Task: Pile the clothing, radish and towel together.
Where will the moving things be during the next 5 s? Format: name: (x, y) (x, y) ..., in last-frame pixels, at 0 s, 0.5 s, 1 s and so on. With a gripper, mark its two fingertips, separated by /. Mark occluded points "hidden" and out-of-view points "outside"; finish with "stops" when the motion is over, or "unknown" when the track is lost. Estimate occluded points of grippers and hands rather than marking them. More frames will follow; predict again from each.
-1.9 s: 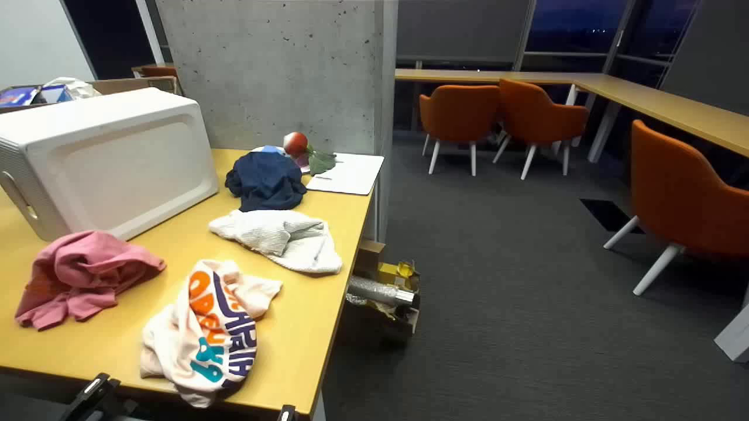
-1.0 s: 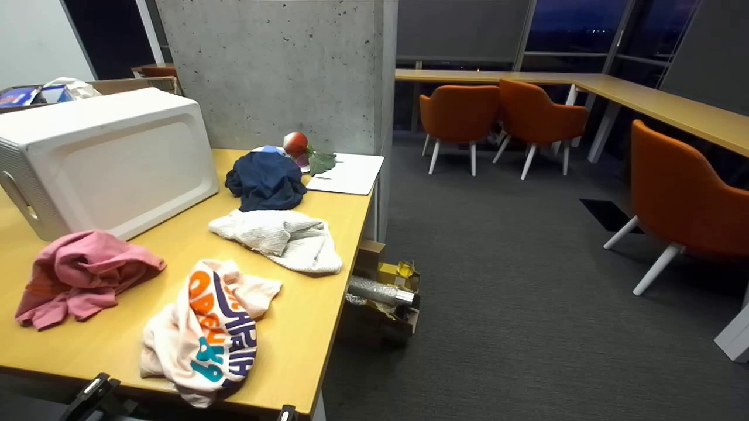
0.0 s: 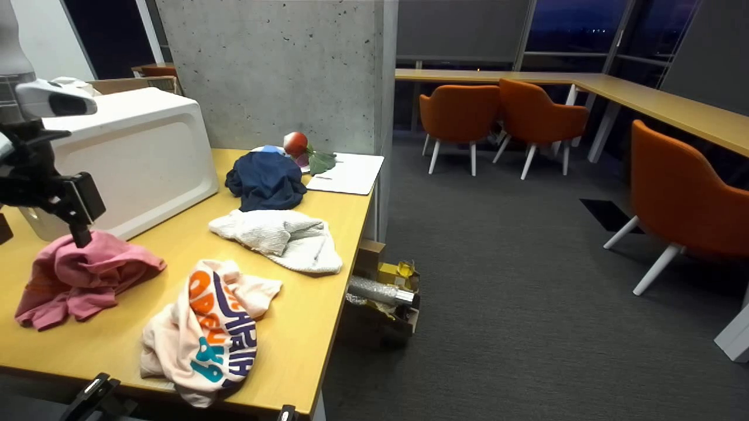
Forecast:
pink garment: (85, 276) (85, 276) (86, 277) (87, 279) (87, 281) (94, 270) (112, 251) (138, 265) (170, 297) (188, 305) (192, 304)
gripper: (83, 242)/(9, 239) (118, 252)/(54, 256) (107, 250)/(44, 259) (117, 274)/(57, 283) (110, 282)/(80, 287) (103, 266)/(97, 267) (114, 238)/(108, 239) (119, 250)/(112, 250) (196, 293)/(190, 293) (222, 301)/(216, 301) (221, 298)/(193, 293)

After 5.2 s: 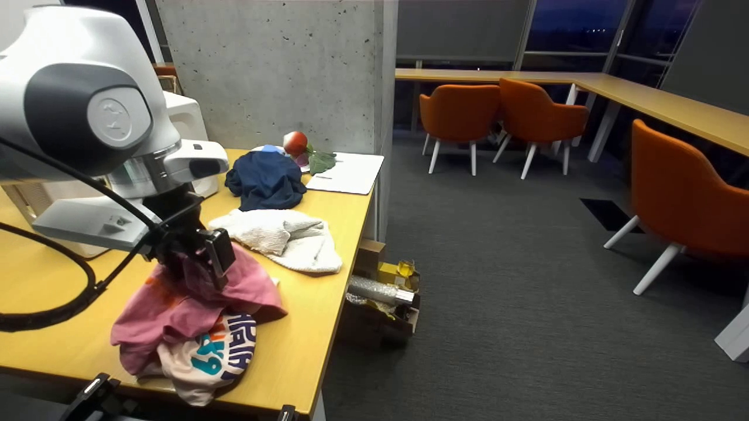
pink garment: (192, 302) (192, 301) (192, 301) (197, 307) (204, 316) (247, 262) (290, 208) (329, 159) (318, 181) (305, 197) (303, 196)
cream shirt with colorful lettering: (206, 332) (206, 332) (206, 332) (204, 336) (206, 345) (248, 292) (290, 239) (328, 190) (317, 199) (302, 217) (304, 218)
gripper: (221, 284)/(183, 277) (219, 248)/(169, 240) (215, 274)/(166, 267) (205, 339)/(156, 331) (214, 364)/(173, 356) (209, 353)/(194, 350) (276, 268)/(267, 266) (325, 184)/(317, 182) (312, 201)/(305, 199) (294, 218)/(284, 215) (300, 213)/(273, 206)

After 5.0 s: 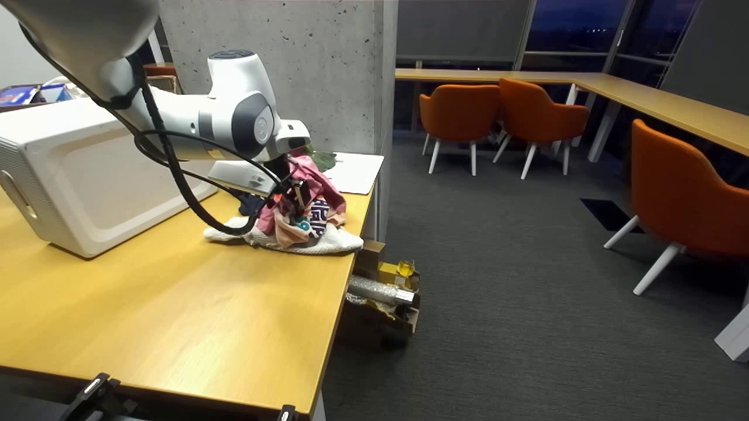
pink garment: (303, 196) (302, 196) (303, 205) (304, 204) (306, 191) (313, 172) (309, 179) (305, 184) stops
cream shirt with colorful lettering: (304, 218) (303, 219) (301, 227) (300, 225) (298, 213) (309, 192) (310, 200) (311, 207) stops
gripper: (300, 213)/(273, 206) (294, 217)/(263, 209) (295, 234)/(264, 225) (292, 234)/(270, 228) (284, 221)/(278, 219) (291, 191)/(291, 191) (291, 191)/(289, 190) (297, 189)/(277, 183) (297, 205)/(265, 196) (310, 222)/(279, 213) (300, 211)/(269, 203)

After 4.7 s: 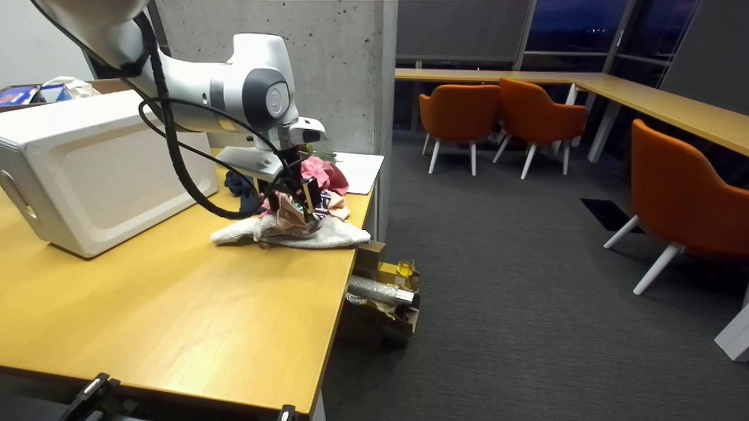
pink garment: (305, 184) (305, 184) (305, 184) (305, 189) (305, 190) (305, 191) (305, 190) (310, 182) (325, 162) (333, 144) (314, 140)
cream shirt with colorful lettering: (311, 209) (311, 208) (311, 209) (308, 216) (308, 217) (306, 217) (306, 215) (311, 204) (323, 174) (329, 147) (309, 140)
white towel: (291, 230) (291, 230) (291, 230) (292, 233) (293, 233) (292, 232) (290, 232) (293, 223) (304, 196) (308, 172) (288, 167)
gripper: (308, 220)/(277, 211) (300, 207)/(270, 199) (305, 217)/(276, 208) (303, 235)/(273, 225) (304, 237)/(275, 227) (302, 242)/(274, 232) (297, 245)/(276, 237) (290, 234)/(284, 232) (311, 187)/(311, 187) (316, 150)/(316, 150) (295, 141)/(295, 141)

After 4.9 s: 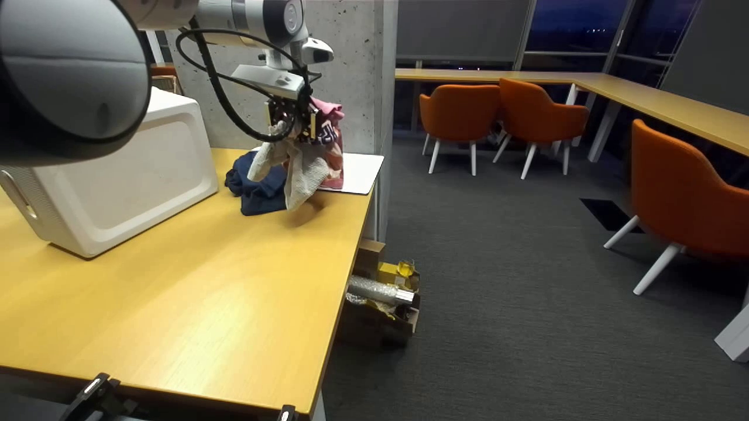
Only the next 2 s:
pink garment: (317, 139) (304, 141) (296, 153) (288, 165) (280, 178)
cream shirt with colorful lettering: (312, 139) (299, 144) (293, 159) (287, 175) (281, 191)
white towel: (291, 166) (280, 168) (273, 182) (265, 196) (258, 210)
gripper: (299, 143)/(299, 143) (286, 145)/(286, 145) (272, 166)/(272, 166) (268, 186)/(267, 186) (276, 190)/(255, 187)

